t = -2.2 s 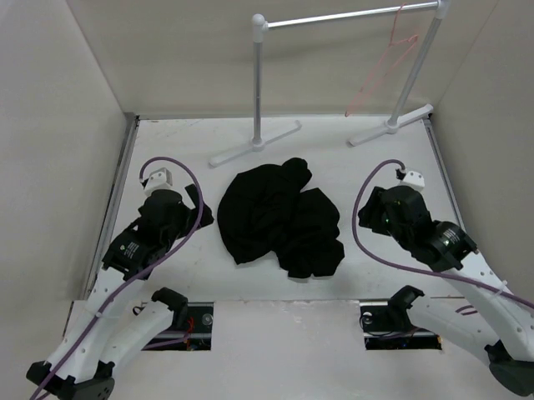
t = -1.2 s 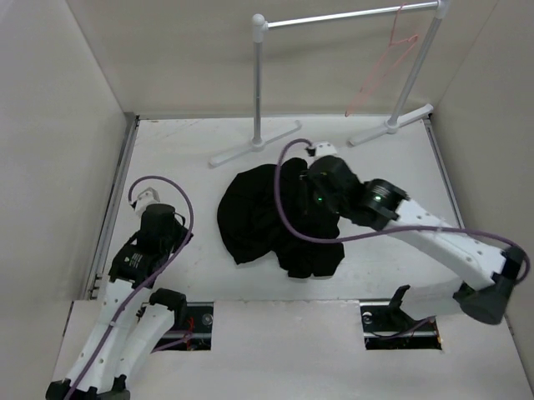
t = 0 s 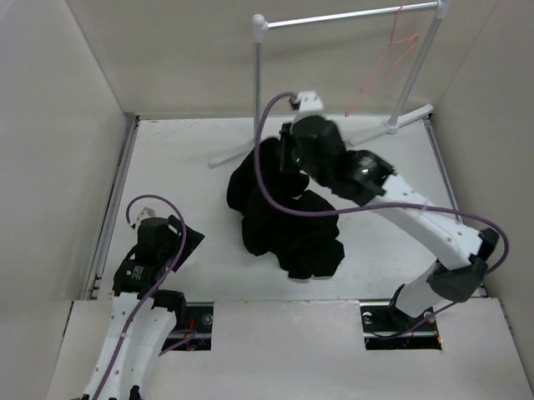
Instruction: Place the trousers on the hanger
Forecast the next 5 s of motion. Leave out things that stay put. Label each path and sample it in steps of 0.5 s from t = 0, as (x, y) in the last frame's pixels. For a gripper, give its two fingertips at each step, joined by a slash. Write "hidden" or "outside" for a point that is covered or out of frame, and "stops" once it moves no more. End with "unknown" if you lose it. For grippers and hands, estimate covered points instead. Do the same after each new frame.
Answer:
black trousers: (286, 210) (367, 167) (342, 226) (315, 221) (261, 226) (274, 232) (276, 235) (276, 235) (275, 222) (279, 213) (286, 219)
robot's left gripper: (188, 252)/(202, 236) (220, 240)/(237, 228) (270, 237)/(292, 232) (253, 211)/(254, 210) (142, 201)/(153, 186) (173, 224)/(190, 210) (152, 226)/(163, 211) (156, 225)/(159, 220) (156, 213)/(157, 212) (102, 153)/(103, 151) (98, 140)/(99, 138)
robot's right gripper: (276, 149)/(277, 148) (465, 88)/(465, 88) (395, 151)/(395, 151) (338, 149)/(339, 149) (354, 184)/(354, 184) (390, 215)/(390, 215) (382, 217)/(402, 231) (378, 193)/(398, 206) (368, 212)/(368, 212) (393, 154)/(393, 154) (401, 155)/(401, 155)

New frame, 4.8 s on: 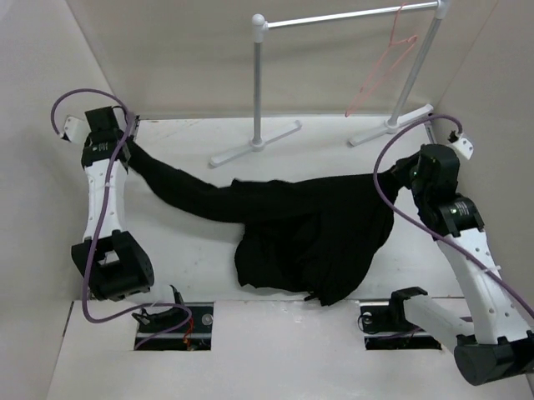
black trousers: (288, 223) (282, 210) (279, 210) (277, 213) (270, 218) (267, 221) (268, 226) (265, 226) stops
robot's left gripper: (124, 148)/(125, 146) (168, 155)/(181, 137) (232, 251)/(250, 243) (245, 241)/(246, 240) (205, 212)/(231, 203) (162, 268)/(175, 252) (147, 257)/(148, 255) (185, 200)/(196, 190) (267, 228)/(279, 225) (216, 237)/(228, 228) (278, 231)/(293, 229)
robot's right gripper: (400, 159)/(400, 159) (396, 165)/(396, 165) (393, 173)/(393, 173) (390, 176)/(390, 176) (391, 181)/(391, 181) (399, 187)/(399, 187) (409, 203)/(414, 211) (395, 214)/(396, 215) (356, 265)/(364, 271) (335, 216)/(353, 227) (409, 194)/(419, 204)

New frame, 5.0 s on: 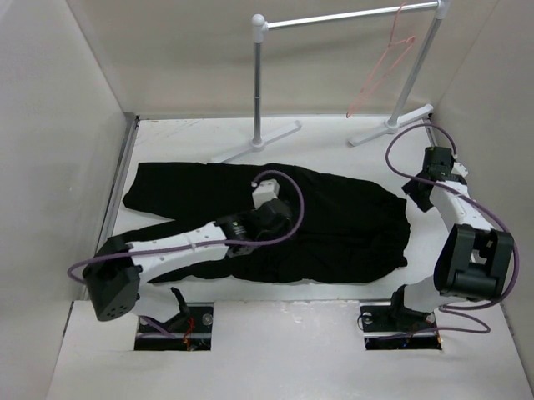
black trousers: (262, 226) (262, 226) (262, 224) (264, 221) (267, 218) stops
robot's left gripper: (278, 231)/(293, 229) (332, 252)/(348, 258) (347, 257)/(363, 264) (357, 256)/(373, 264) (360, 250)/(370, 254) (311, 216)/(330, 216) (186, 210)/(198, 196) (159, 199)/(165, 184) (132, 199)/(137, 181) (130, 233)/(138, 214) (135, 262)/(143, 246)
robot's right gripper: (409, 194)/(419, 204) (401, 197)/(409, 206) (407, 190)/(407, 190) (415, 172)/(415, 172) (418, 155)/(418, 155) (411, 160)/(415, 166) (399, 228)/(409, 244) (403, 237)/(403, 237) (405, 241)/(407, 245) (378, 226)/(389, 242) (365, 227)/(378, 240)

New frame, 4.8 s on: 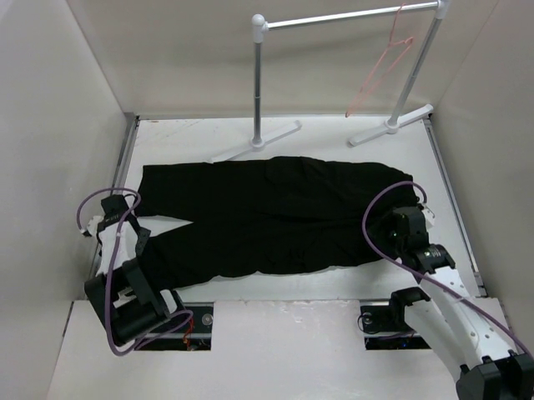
robot's left gripper: (135, 262)/(143, 246) (137, 250)/(138, 248) (108, 210)/(110, 207) (111, 239)/(119, 222) (129, 273)/(135, 255) (125, 261)/(126, 248) (138, 271)/(137, 261) (123, 247)/(123, 244) (125, 247)/(126, 241) (126, 263)/(129, 247) (140, 275)/(142, 260)
robot's right gripper: (366, 228)/(379, 242) (365, 224)/(378, 237) (365, 227)/(380, 242) (364, 229)/(377, 242) (367, 231)/(375, 240) (363, 228)/(374, 240) (363, 224)/(376, 237) (383, 233)/(388, 240) (385, 248)/(389, 257) (396, 244)/(396, 244) (404, 234)/(404, 234)

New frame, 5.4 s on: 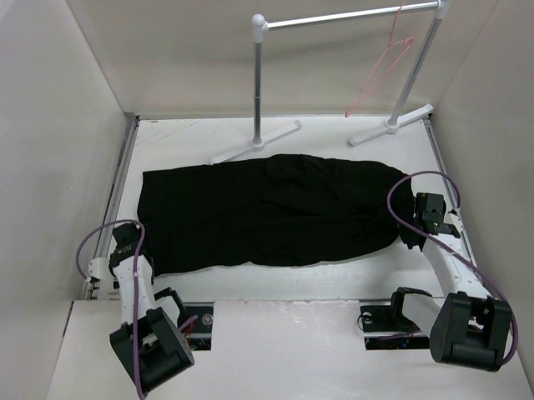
black trousers: (270, 213) (273, 208) (271, 200) (273, 193) (275, 188) (275, 188) (275, 188) (275, 189) (274, 197) (274, 218) (274, 218)
robot's left gripper: (145, 282)/(145, 273) (117, 239)/(117, 237) (111, 210)/(112, 209) (126, 170)/(127, 168) (118, 174)/(131, 159) (147, 232)/(154, 210) (156, 220)/(159, 203) (150, 207)/(150, 204) (134, 219)/(135, 216) (120, 242)/(124, 221) (146, 203)/(156, 187)
robot's right gripper: (401, 233)/(401, 233) (406, 240)/(406, 240) (411, 228)/(411, 228) (403, 170)/(403, 170) (400, 146)/(411, 164) (381, 182)/(383, 184) (398, 186)/(407, 203) (397, 196)/(398, 197) (405, 203)/(405, 203) (406, 222)/(411, 237) (415, 209)/(415, 210)

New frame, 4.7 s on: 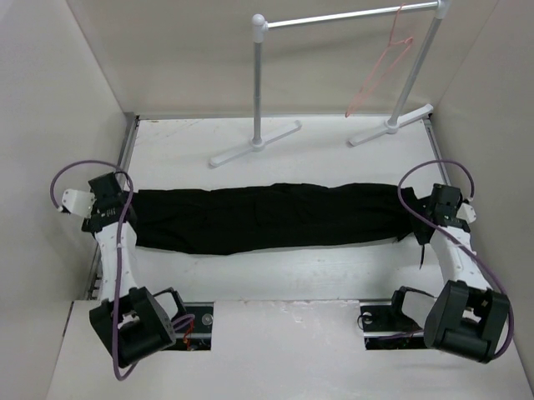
black trousers: (274, 218) (274, 218) (274, 218) (274, 218) (275, 218) (273, 218) (276, 218) (318, 217) (310, 218) (280, 220) (264, 222)
robot's left gripper: (115, 224)/(121, 202) (149, 200)/(160, 186) (152, 202)/(160, 191) (137, 203)/(142, 193) (155, 175)/(164, 157) (204, 198)/(218, 184) (195, 202)/(208, 187) (196, 192)/(211, 178) (176, 193)/(190, 176) (149, 195)/(160, 175) (167, 194)/(178, 179)
robot's right gripper: (408, 210)/(416, 232) (408, 193)/(414, 202) (409, 189)/(413, 195) (423, 195)/(423, 195) (428, 188)/(438, 210) (405, 216)/(414, 240) (413, 217)/(413, 218) (462, 181)/(463, 183) (367, 154)/(369, 155) (225, 174)/(237, 177) (258, 195)/(266, 196)

